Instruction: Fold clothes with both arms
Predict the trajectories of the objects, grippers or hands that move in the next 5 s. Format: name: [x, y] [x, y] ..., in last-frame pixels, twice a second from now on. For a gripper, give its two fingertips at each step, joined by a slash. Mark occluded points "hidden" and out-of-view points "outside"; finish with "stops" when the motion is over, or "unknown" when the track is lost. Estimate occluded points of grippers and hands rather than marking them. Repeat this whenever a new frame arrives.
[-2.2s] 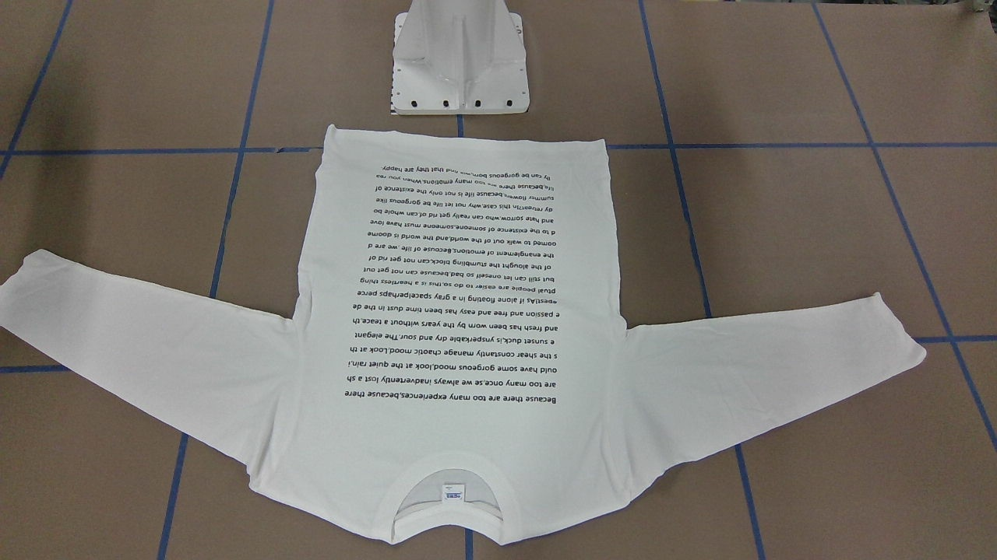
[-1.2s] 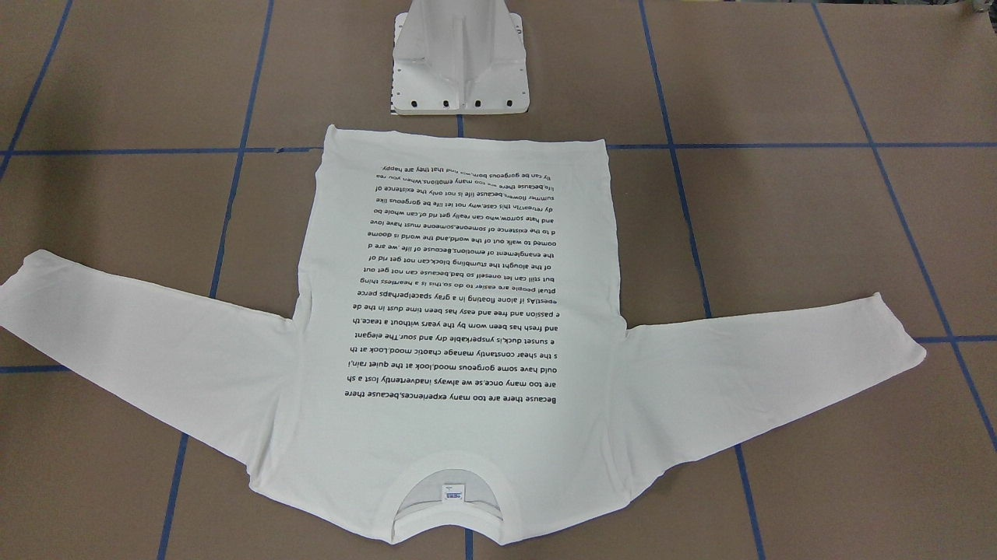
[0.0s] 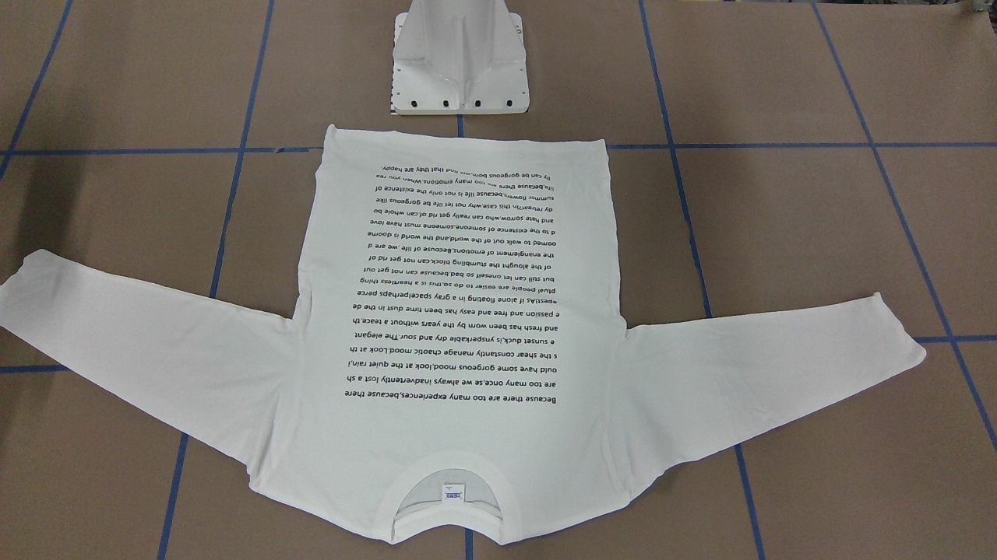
white long-sleeve shirt with black text: [461, 345] [461, 345] [461, 345] [461, 345] [461, 345] [461, 345] [462, 346] [472, 347] [482, 348] [491, 348] [496, 347]
robot's right gripper: outside [13, 307]/outside [20, 305]/outside [18, 304]/outside [15, 304]/outside [4, 308]/[1, 308] [9, 291]/[7, 291] [51, 251]/[49, 250] [224, 278]/[222, 278] [420, 345]/[418, 345] [527, 371]/[525, 371]

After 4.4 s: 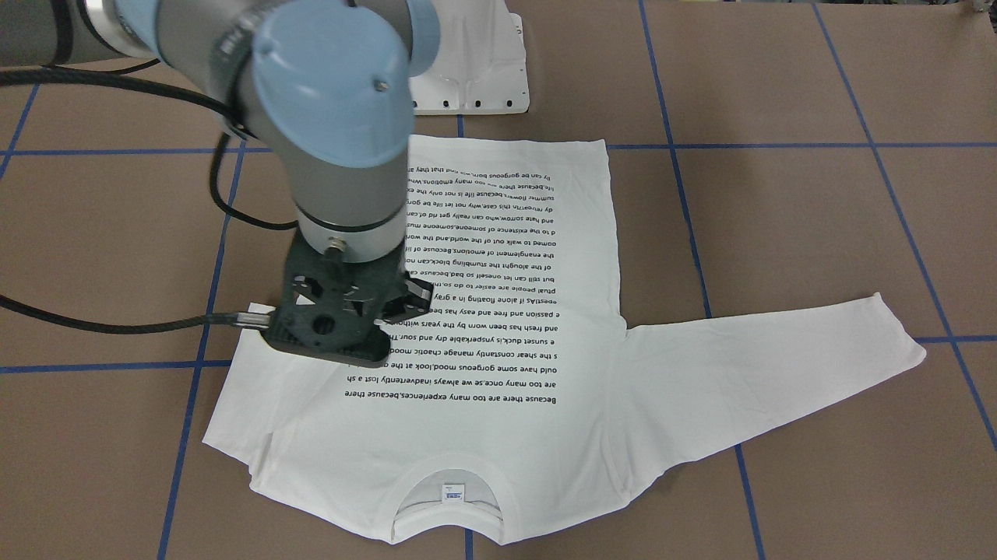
robot's left gripper: outside outside outside outside outside outside/[976, 255] [953, 294]/[890, 278] [942, 317]/[884, 300] [910, 313]/[856, 294] [902, 308]/[853, 291] [888, 306]/[861, 297]
robot's right gripper: [369, 327]/[367, 327] [503, 366]/[501, 366] [567, 365]/[565, 364] [611, 360]/[583, 356] [601, 381]/[526, 374] [410, 446]/[327, 449] [195, 455]/[105, 474] [48, 426]/outside [38, 418]/outside stops

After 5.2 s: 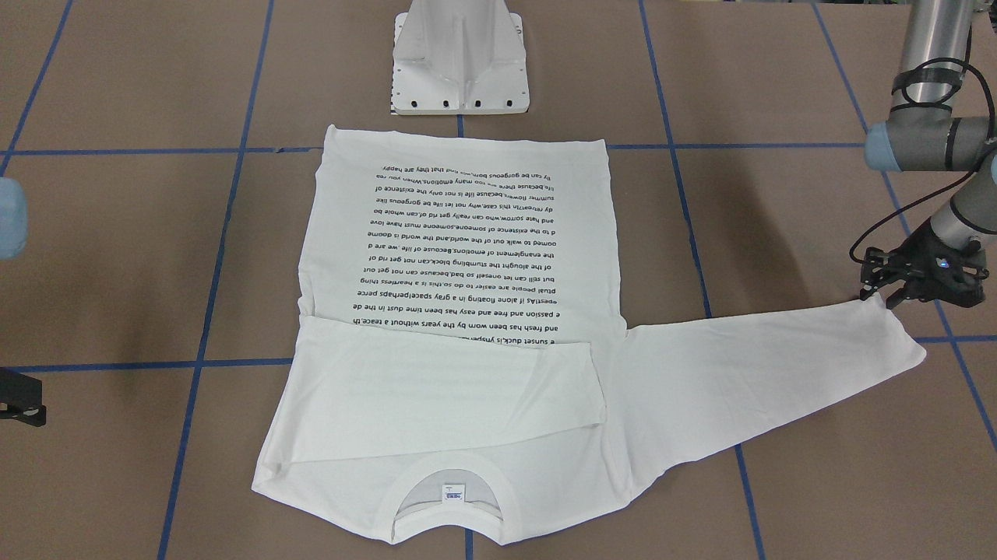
white long-sleeve shirt with black text: [503, 345] [503, 345] [503, 345] [498, 345] [493, 345] [483, 344] [468, 342] [458, 340] stops
robot's left gripper: [887, 305]/[861, 296] [884, 303]/[864, 296] [870, 299]/[869, 299] [858, 319]/[858, 319] [825, 357]/[824, 357] [665, 349]/[664, 349] [472, 309]/[471, 309] [371, 272]/[370, 272] [355, 258]/[324, 248] [465, 281]/[406, 256] [635, 335]/[574, 301]
robot's right gripper: [41, 418]/outside [42, 417]/outside [43, 418]/outside [10, 420]/outside outside outside outside outside outside [41, 393]/outside [243, 358]/[168, 365]

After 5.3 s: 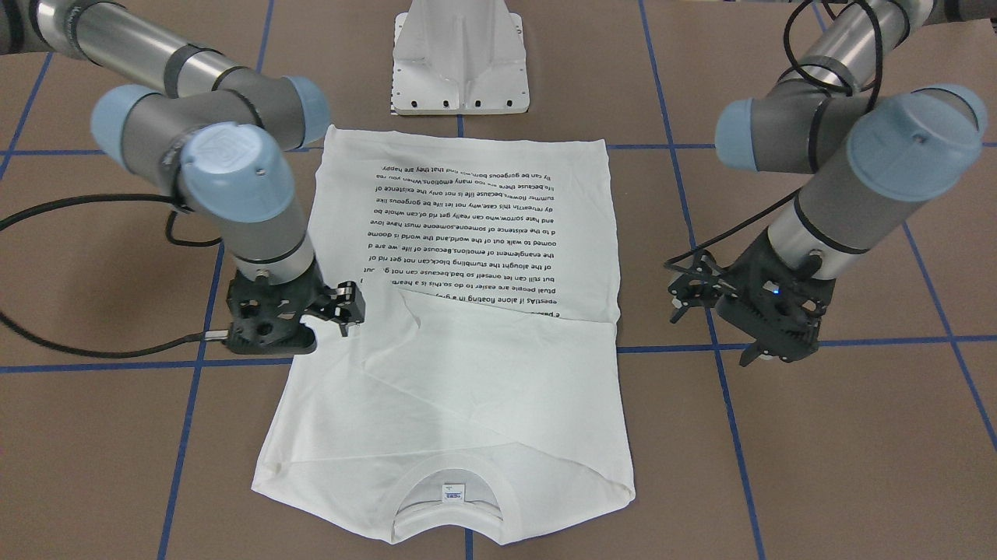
robot's left gripper: [738, 359]/[676, 320] [775, 364]/[713, 324] [777, 363]/[714, 323] [776, 363]/[714, 323] [776, 363]/[714, 323] [777, 363]/[714, 323] [775, 361]/[712, 321] [773, 359]/[710, 318] [772, 355]/[708, 314] [772, 320]/[708, 287] [723, 244]/[669, 218]
robot's right gripper: [344, 331]/[278, 330] [413, 312]/[362, 309] [426, 332]/[392, 331] [423, 335]/[396, 334] [419, 332]/[404, 332] [397, 335]/[396, 335] [331, 328]/[329, 328] [298, 329]/[297, 329] [308, 333]/[280, 335] [315, 272]/[253, 275] [298, 192]/[245, 193]

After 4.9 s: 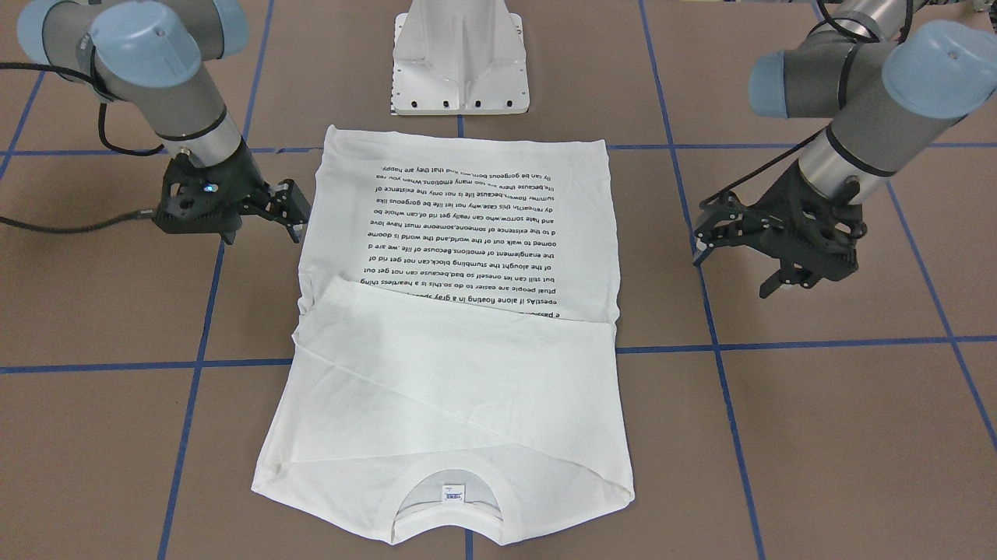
robot's left gripper: [733, 257]/[676, 230] [684, 204]/[638, 182] [636, 178]/[595, 163] [616, 160]/[576, 147] [613, 159]/[578, 149] [607, 156]/[581, 149] [593, 151]/[590, 151] [584, 138]/[583, 137] stops
robot's right gripper: [299, 205]/[244, 206] [295, 147]/[247, 146] [315, 133]/[270, 132] [316, 130]/[271, 130] [318, 129]/[273, 129] [320, 127]/[275, 128] [322, 125]/[277, 126] [331, 121]/[289, 119] [332, 126]/[303, 120] [347, 130]/[322, 122] [343, 134]/[322, 126]

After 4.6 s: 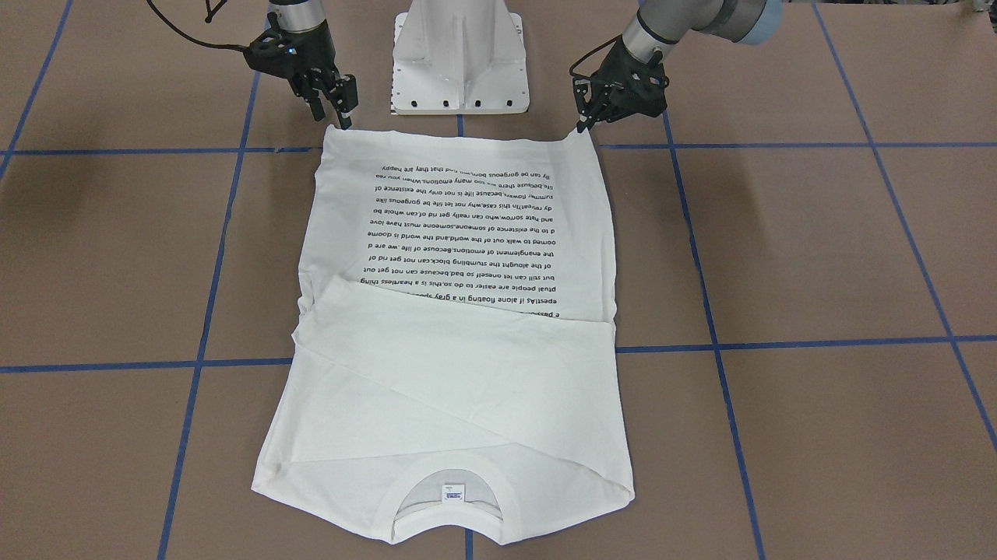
white long-sleeve shirt with black text: [456, 339] [456, 339] [456, 339] [456, 339] [458, 314] [460, 289] [461, 265] [464, 282] [467, 303] [467, 356] [466, 359]
robot's left gripper: [580, 133]/[579, 133] [580, 132]/[579, 132] [581, 132]/[580, 132] [581, 132]/[580, 131] [581, 131]/[580, 131] [580, 116]/[579, 116] [592, 45]/[590, 44] [603, 83]/[601, 82] [654, 195]/[652, 195] [662, 287]/[660, 287] [658, 361]/[656, 360]
robot's right gripper: [347, 131]/[322, 123] [343, 134]/[323, 127] [339, 134]/[322, 128] [340, 133]/[325, 128] [337, 132]/[331, 130] [322, 122]/[322, 122] [290, 48]/[290, 48] [267, 61]/[267, 61] [257, 182]/[256, 182] [221, 292]/[221, 292] [246, 406]/[246, 406]

